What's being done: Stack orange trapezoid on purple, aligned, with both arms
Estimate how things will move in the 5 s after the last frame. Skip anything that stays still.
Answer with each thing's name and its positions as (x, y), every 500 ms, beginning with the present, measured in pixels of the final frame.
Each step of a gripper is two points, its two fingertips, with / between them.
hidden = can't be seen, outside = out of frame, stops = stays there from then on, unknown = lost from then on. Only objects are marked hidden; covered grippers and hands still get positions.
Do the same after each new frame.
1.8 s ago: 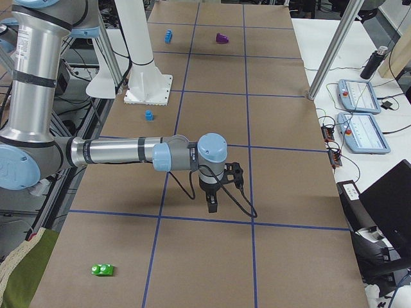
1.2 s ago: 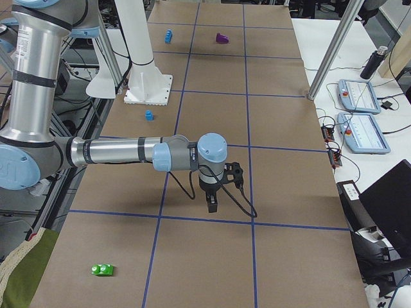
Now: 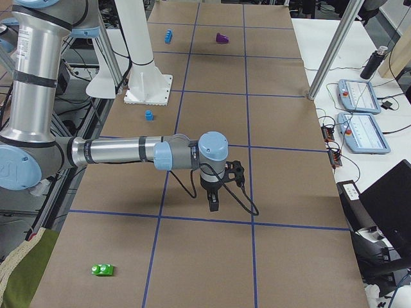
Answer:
purple trapezoid block: (222, 38) (222, 38) (222, 38) (222, 38) (222, 38) (222, 42) (223, 49) (223, 56) (219, 71) (215, 86) (215, 89)
robot's left gripper: outside/(230, 0) (230, 11)/(228, 16) (223, 28)/(221, 34) (218, 36)/(217, 42) (218, 38)/(217, 42) (219, 39)/(218, 42) (223, 41)/(222, 44) (215, 63)/(215, 66) (209, 83)/(209, 86) (209, 88)/(209, 91) (210, 90)/(209, 93)

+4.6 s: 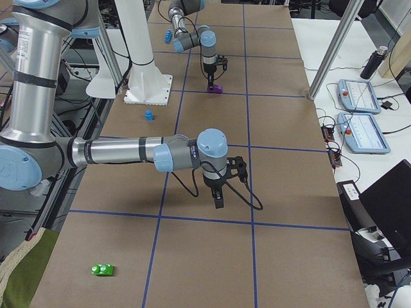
robot's left gripper: (210, 89)/(209, 92) (210, 90)/(209, 93) (210, 90)/(209, 93) (210, 90)/(209, 93) (211, 86)/(210, 93) (218, 63)/(215, 71) (230, 28)/(224, 34) (235, 11)/(228, 16) stops
robot's right gripper: (214, 184)/(218, 205) (214, 184)/(219, 205) (214, 184)/(219, 204) (214, 184)/(219, 205) (214, 184)/(219, 205) (215, 178)/(220, 199) (221, 160)/(222, 180) (219, 160)/(218, 177) (217, 164)/(217, 180) (216, 165)/(216, 178) (215, 165)/(215, 177)

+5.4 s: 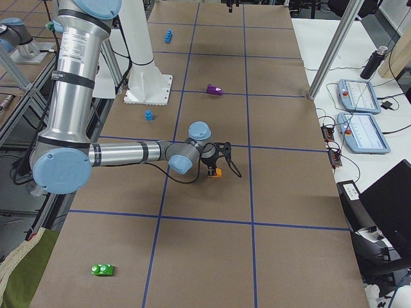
orange trapezoid block: (215, 172) (223, 157) (231, 125) (225, 95) (217, 82) (214, 82) (213, 83) stops
robot's left gripper: (235, 10)/(228, 15) (234, 10)/(228, 15) (233, 2)/(229, 8) outside stops
robot's right gripper: (215, 168)/(215, 174) (222, 155)/(222, 160) (234, 119)/(234, 123) (226, 89)/(226, 93) (217, 79)/(216, 83) (216, 78)/(215, 82) (214, 81)/(212, 84) (214, 82)/(212, 85) stops

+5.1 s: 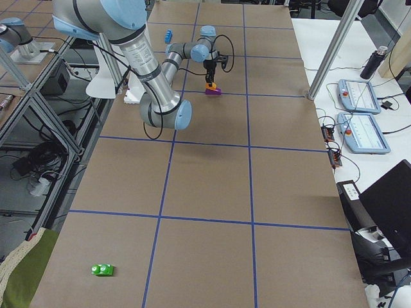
robot's right gripper: (211, 83)/(210, 87) (211, 84)/(210, 87) (210, 84)/(210, 87) (209, 83)/(209, 88) (210, 77)/(209, 86) (222, 75)/(221, 85) (239, 87)/(240, 99) (241, 129)/(247, 144) (220, 172)/(225, 192) (212, 188)/(215, 209) (212, 194)/(215, 215)

